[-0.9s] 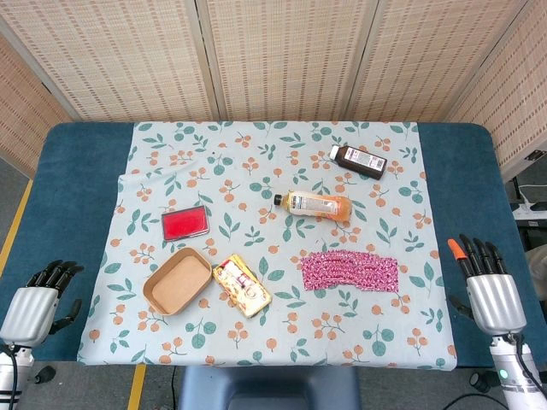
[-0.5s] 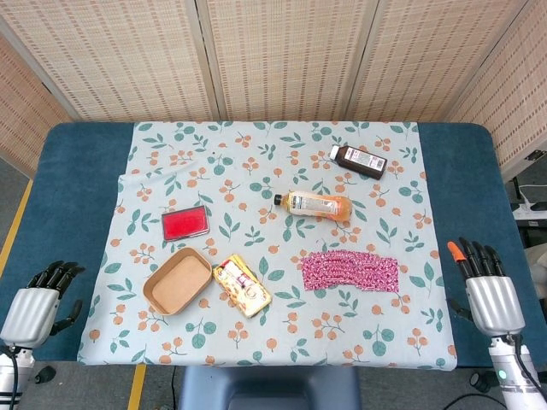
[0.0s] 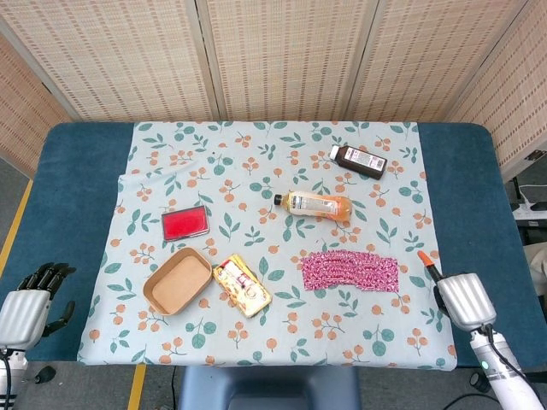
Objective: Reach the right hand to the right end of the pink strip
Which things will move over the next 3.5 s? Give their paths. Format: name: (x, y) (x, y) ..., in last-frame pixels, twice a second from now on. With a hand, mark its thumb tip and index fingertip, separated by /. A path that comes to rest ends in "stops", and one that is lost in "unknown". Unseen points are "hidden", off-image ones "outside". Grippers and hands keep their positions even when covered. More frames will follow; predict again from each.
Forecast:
pink patterned playing card: (388, 274) (387, 274) (386, 273) (393, 275) (417, 290) stops
right robot hand: (435, 288)/(420, 253) (421, 294)/(405, 269) (411, 297)/(393, 276) (417, 295)/(400, 275) (430, 290)/(421, 276) (422, 288)/(409, 271) (411, 286)/(396, 269) (404, 284)/(389, 268)

